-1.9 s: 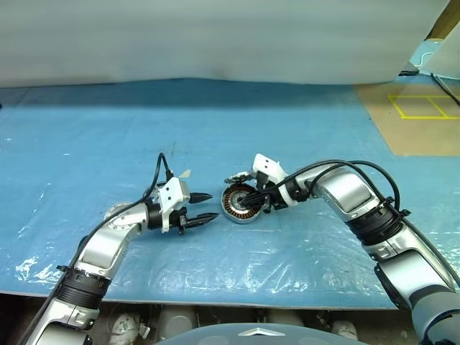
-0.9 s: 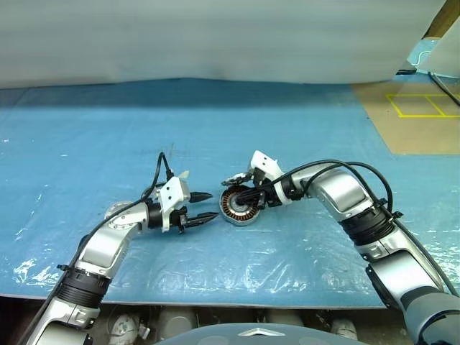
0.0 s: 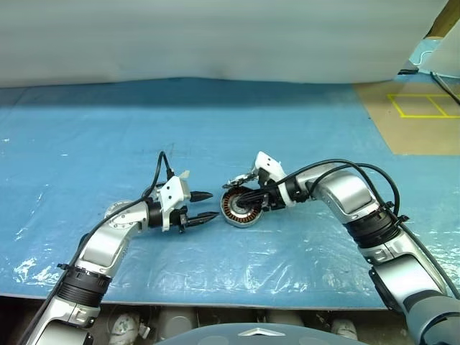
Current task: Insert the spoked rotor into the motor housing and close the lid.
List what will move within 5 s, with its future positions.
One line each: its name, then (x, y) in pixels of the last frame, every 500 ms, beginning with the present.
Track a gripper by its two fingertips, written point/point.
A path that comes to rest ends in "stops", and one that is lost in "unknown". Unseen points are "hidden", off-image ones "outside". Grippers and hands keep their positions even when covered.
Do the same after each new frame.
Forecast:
spoked rotor: (160, 198) (160, 198) (160, 198) (160, 198) (160, 198) (160, 198) (159, 199) (156, 200) (155, 202) (189, 211) (228, 216)
left gripper: (213, 195)/(220, 213) (211, 194)/(217, 212) (208, 193)/(214, 211) (176, 178)/(182, 194) (158, 172)/(165, 188) (160, 181)/(164, 198) (163, 185)/(164, 203) (161, 190)/(159, 205) (160, 192)/(158, 206) (194, 201)/(192, 214) (230, 205)/(230, 218)
right gripper: (236, 200)/(238, 203) (238, 198)/(239, 202) (240, 197)/(241, 200) (252, 182)/(252, 185) (259, 184)/(259, 187) (269, 188)/(262, 206) (274, 194)/(266, 214) (272, 195)/(264, 215) (270, 190)/(261, 210) (275, 185)/(265, 203) (285, 185)/(274, 202)

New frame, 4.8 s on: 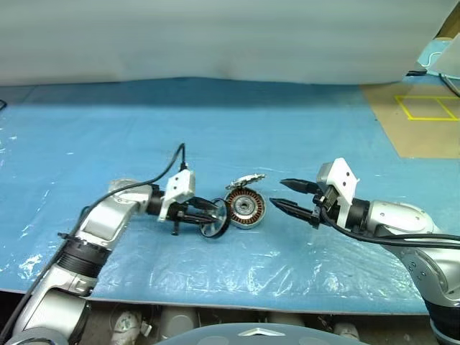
spoked rotor: (215, 218) (241, 206) (245, 191) (246, 181) (247, 188) (254, 188) (255, 192) (254, 192) (252, 192) stops
round motor housing: (245, 208) (255, 204) (256, 199) (254, 196) (256, 200) (257, 198) (256, 197) (254, 195) (252, 195) stops
silver motor lid: (246, 181) (254, 177) (252, 168) (248, 162) (251, 168) (252, 165) (256, 167) stops
left gripper: (218, 208)/(217, 220) (241, 195)/(242, 207) (246, 181)/(248, 193) (247, 172)/(249, 183) (248, 178)/(250, 190) (255, 178)/(257, 189) (254, 175)/(254, 191) (246, 171)/(248, 189) (233, 163)/(239, 180) (226, 157)/(234, 172) (223, 156)/(232, 171)
right gripper: (280, 181)/(269, 199) (290, 190)/(279, 207) (289, 193)/(277, 210) (285, 194)/(273, 211) (284, 194)/(272, 210) (284, 193)/(272, 209) (284, 191)/(271, 208) (273, 189)/(266, 200) (255, 188)/(253, 192) (245, 187)/(243, 190) (266, 182)/(264, 185)

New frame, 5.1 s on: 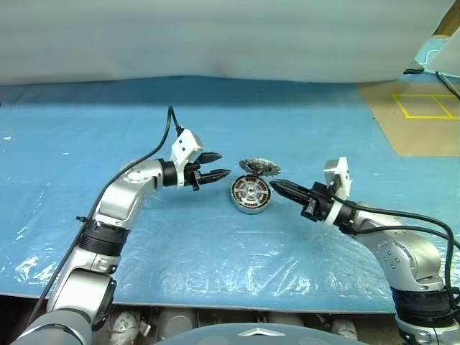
silver motor lid: (259, 167) (254, 175) (249, 184) (250, 189) (250, 189) (250, 189) (249, 189) (249, 189) (247, 188) stops
left gripper: (223, 156)/(231, 171) (216, 165)/(224, 181) (210, 174)/(216, 191) (212, 173)/(218, 191) (215, 174)/(220, 192) (216, 174)/(221, 192) (215, 173)/(221, 191) (215, 173)/(221, 191) stops
right gripper: (272, 180)/(270, 183) (256, 179)/(253, 183) (239, 178)/(237, 182) (240, 175)/(236, 181) (243, 164)/(235, 176) (246, 164)/(237, 179) (247, 169)/(237, 187) (248, 174)/(238, 195) (246, 174)/(235, 194) stops

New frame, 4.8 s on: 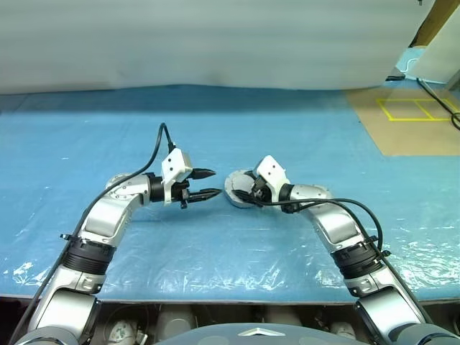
round motor housing: (244, 190) (245, 195) (246, 196) (247, 196) (248, 197) (249, 198) (248, 198) (248, 198) (245, 197) (236, 185) (225, 170)
silver motor lid: (244, 185) (245, 190) (246, 191) (247, 192) (248, 193) (249, 193) (248, 193) (248, 193) (245, 193) (236, 182) (223, 167)
left gripper: (216, 172)/(223, 190) (222, 172)/(228, 189) (229, 179)/(233, 192) (231, 184)/(235, 191) (233, 189)/(236, 191) (234, 189)/(236, 192) (232, 190)/(235, 193) (232, 190)/(235, 193) (229, 191)/(232, 194) (217, 180)/(218, 183) (202, 166)/(200, 170)
right gripper: (244, 172)/(232, 190) (245, 176)/(235, 196) (246, 178)/(235, 199) (247, 179)/(235, 201) (252, 178)/(238, 199) (272, 172)/(256, 180) (264, 203)/(269, 208) (252, 196)/(257, 203) (256, 196)/(260, 204) (249, 181)/(253, 190) (239, 163)/(244, 173)

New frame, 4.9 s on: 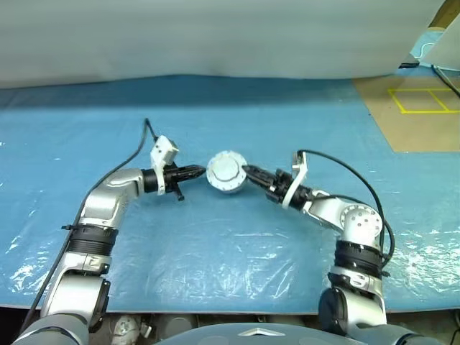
round motor housing: (228, 174) (213, 157) (209, 156) (211, 153) (213, 150) (210, 145) (155, 132) (104, 138) (94, 147) (57, 150) hidden
silver motor lid: (226, 170) (211, 154) (208, 153) (211, 150) (213, 148) (210, 143) (155, 129) (103, 134) (93, 144) (55, 146) hidden
left gripper: (206, 168)/(204, 172) (187, 157)/(182, 163) (211, 149)/(204, 160) (224, 143)/(217, 155) (224, 140)/(218, 152) (221, 135)/(215, 147) (164, 121)/(161, 135) (116, 128)/(114, 141) (113, 139)/(111, 151) (34, 119)/(40, 134) (119, 60)/(116, 82)
right gripper: (242, 167)/(247, 176) (228, 149)/(234, 160) (225, 149)/(232, 159) (228, 147)/(234, 157) (230, 144)/(236, 155) (226, 141)/(233, 152) (225, 142)/(231, 152) (228, 148)/(234, 156) (237, 157)/(241, 162) (231, 161)/(235, 167) (238, 160)/(242, 165)

